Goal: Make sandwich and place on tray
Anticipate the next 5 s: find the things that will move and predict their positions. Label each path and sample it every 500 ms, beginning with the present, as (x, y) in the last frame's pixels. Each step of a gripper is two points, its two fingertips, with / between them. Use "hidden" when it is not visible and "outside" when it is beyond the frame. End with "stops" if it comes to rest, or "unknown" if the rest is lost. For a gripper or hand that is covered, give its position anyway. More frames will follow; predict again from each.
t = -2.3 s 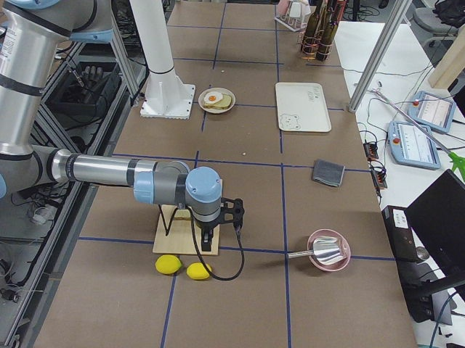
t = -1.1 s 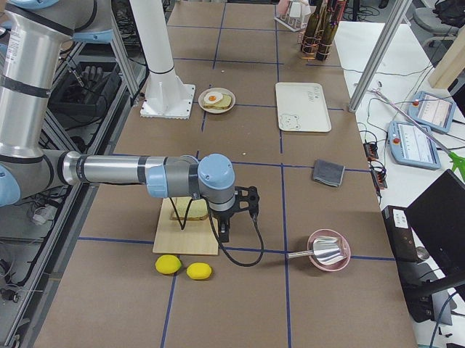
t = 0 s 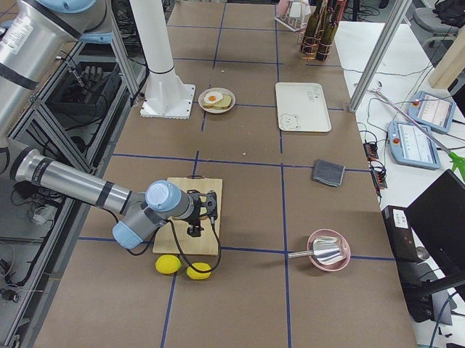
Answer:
plain bread slice: (189, 210) (189, 210) (189, 210) (189, 210) (190, 205) (191, 200) (203, 172) (221, 128) (220, 106) (218, 95) (217, 94)
left gripper: (195, 236)/(195, 231) (193, 232)/(194, 226) (191, 228)/(192, 221) (190, 225)/(190, 216) (190, 219)/(190, 211) (190, 213)/(190, 205) (201, 182)/(201, 175) (219, 137)/(219, 131) (218, 111)/(218, 105) (216, 100)/(216, 94) (219, 102)/(220, 95)

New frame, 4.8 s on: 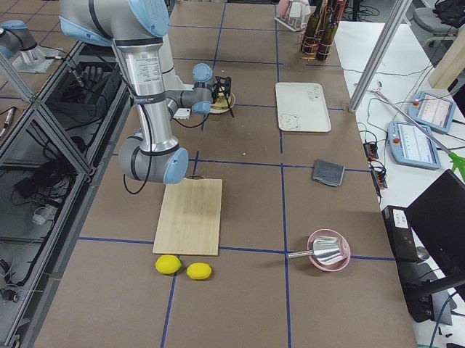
left gripper: (216, 102)/(216, 94) (225, 104)/(226, 97) (238, 114)/(239, 109) (258, 140)/(259, 137) (248, 188)/(248, 184) (232, 232)/(232, 228) (212, 250)/(212, 246) (201, 260)/(202, 256) stops
right gripper: outside outside outside outside outside outside outside (232, 58)/(234, 55) (227, 70)/(228, 67) (221, 81)/(222, 78) (221, 87)/(222, 84)

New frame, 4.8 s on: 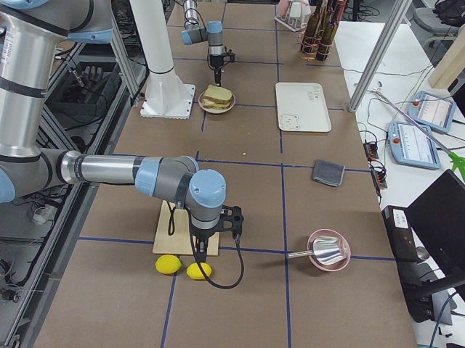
plain bread slice: (217, 94) (227, 91) (237, 87) (247, 84) (270, 89) (294, 95) (305, 99) stops
round white plate: (217, 101) (226, 98) (236, 94) (245, 91) (268, 95) (293, 101) (302, 104) stops
bread slice with fried egg: (217, 101) (227, 98) (236, 94) (246, 91) (269, 96) (293, 101) (304, 105) stops
right gripper: (218, 88)/(219, 86) (227, 85)/(228, 83) (236, 82)/(236, 80) (245, 79)/(245, 76) (267, 83)/(267, 80) (291, 87)/(291, 85) (303, 86)/(302, 83) (294, 58)/(294, 55) outside outside outside

